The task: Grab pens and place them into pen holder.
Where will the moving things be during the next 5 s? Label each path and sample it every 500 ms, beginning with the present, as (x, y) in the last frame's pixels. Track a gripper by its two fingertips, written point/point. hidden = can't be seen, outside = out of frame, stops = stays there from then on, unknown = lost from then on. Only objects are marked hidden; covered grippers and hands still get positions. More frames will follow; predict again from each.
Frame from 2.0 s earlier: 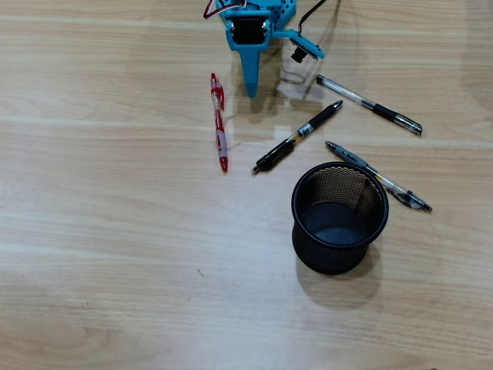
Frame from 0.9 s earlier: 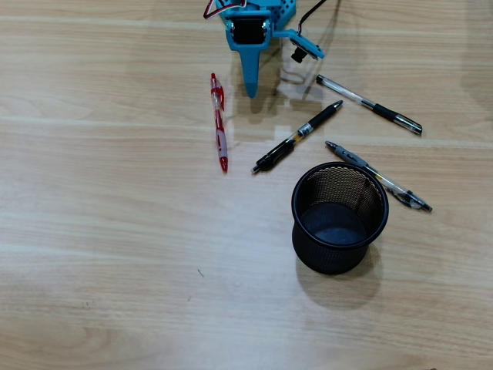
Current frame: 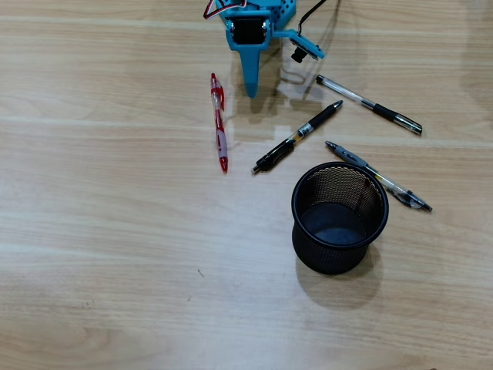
red pen: (220, 123) (220, 123) (220, 123) (220, 123) (220, 123) (220, 123) (220, 123) (220, 123) (222, 123) (228, 119) (218, 93)
blue robot gripper: (252, 97)/(252, 95) (246, 90)/(246, 88) (234, 55)/(236, 53) (226, 13)/(237, 13) (209, 57)/(238, 56) (191, 102)/(239, 100) (185, 124)/(240, 121) (188, 132)/(240, 129) (207, 137)/(239, 132) (224, 130)/(233, 128) (213, 102)/(225, 101)

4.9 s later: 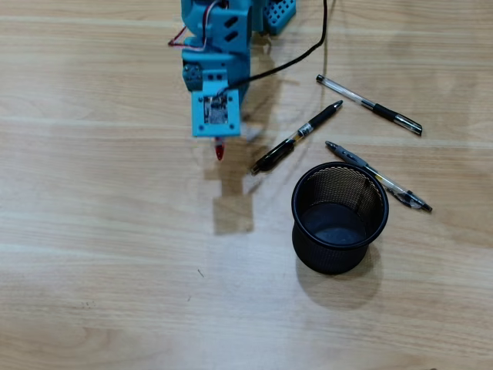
red pen: (220, 103) (209, 56) (239, 22) (286, 33) (319, 100) (351, 166) (333, 217) (327, 182) (353, 234) (354, 220) (354, 206)
blue robot gripper: (216, 112)/(226, 111) (200, 61)/(217, 63) outside outside outside (349, 171)/(367, 165) (317, 191)/(360, 180) (354, 151)/(368, 149) (363, 90)/(368, 90) (383, 82)/(388, 81) (404, 74)/(408, 72)

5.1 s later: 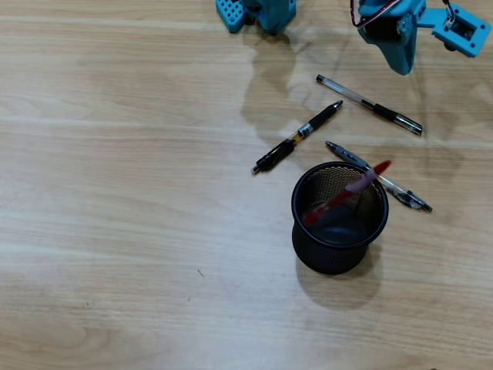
red pen: (347, 193) (357, 222) (355, 212) (354, 208) stops
clear capped pen with black grip: (370, 105) (370, 105) (370, 105) (374, 100) (378, 94) (371, 82) (367, 54) (423, 35) (400, 41) (364, 110) (356, 163)
blue robot gripper: (403, 75)/(407, 72) (370, 99)/(398, 70) (366, 113)/(389, 85) (375, 111)/(390, 92) (384, 108)/(391, 99) (379, 98)/(385, 90) (372, 70)/(383, 61) (430, 41)/(444, 30) (400, 45)/(419, 35) (356, 116)/(377, 110) (357, 150)/(375, 144)

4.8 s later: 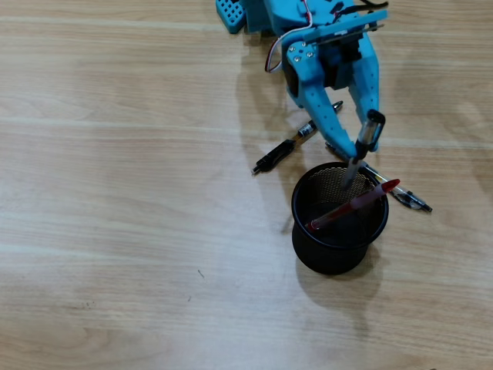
clear capped pen with black grip: (361, 151) (347, 181) (333, 211) (325, 229) stops
clear pen with grey grip: (378, 177) (378, 177) (378, 177) (378, 177) (378, 177) (378, 177) (378, 177) (385, 170) (392, 165) (431, 96) (469, 53)
blue robot gripper: (354, 156)/(374, 150) (363, 140)/(378, 135) (373, 123)/(382, 121) (377, 117)/(383, 116) (375, 128)/(378, 125) (355, 155)/(371, 139) (344, 172)/(368, 149) (360, 167)/(373, 152) (373, 164)/(379, 155) (406, 102)/(416, 96) (451, 67)/(466, 59)

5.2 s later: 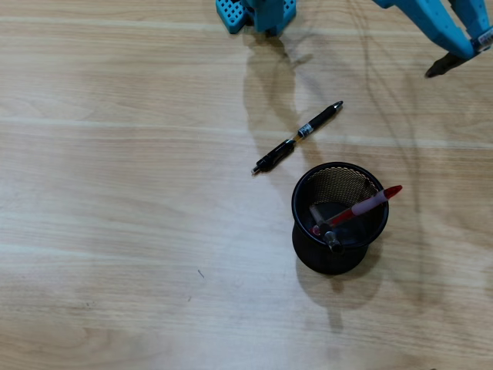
clear pen with grey grip: (484, 41) (417, 109) (347, 140) (336, 213) (337, 227) stops
blue robot gripper: (470, 57)/(487, 48) (394, 138)/(413, 130) (330, 161)/(349, 157) (320, 194)/(348, 186) (320, 197)/(352, 189) (340, 143)/(347, 143) (306, 107)/(313, 109) (309, 56)/(315, 60) (307, 80)/(316, 87) (300, 85)/(319, 101) (302, 108)/(328, 128)

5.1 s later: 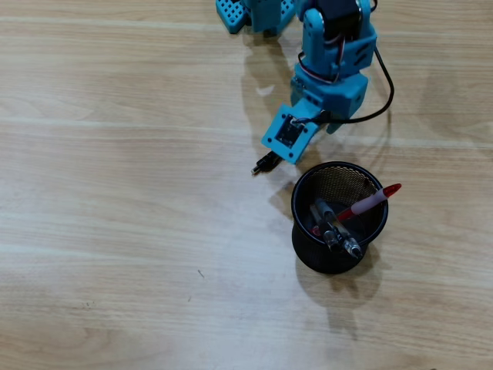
black retractable pen: (297, 137) (300, 140) (307, 146) (308, 148) (294, 136) (272, 132) (303, 128) (334, 123) (331, 137) (332, 175) (310, 227)
blue robot gripper: (302, 113)/(330, 133) (303, 122)/(324, 139) (311, 133)/(324, 144) (314, 138)/(321, 145) (297, 129)/(305, 136) (275, 128)/(288, 130) (299, 137)/(316, 135) (322, 146)/(345, 140) (318, 161)/(340, 156) (323, 165)/(354, 156) (306, 171)/(352, 158)

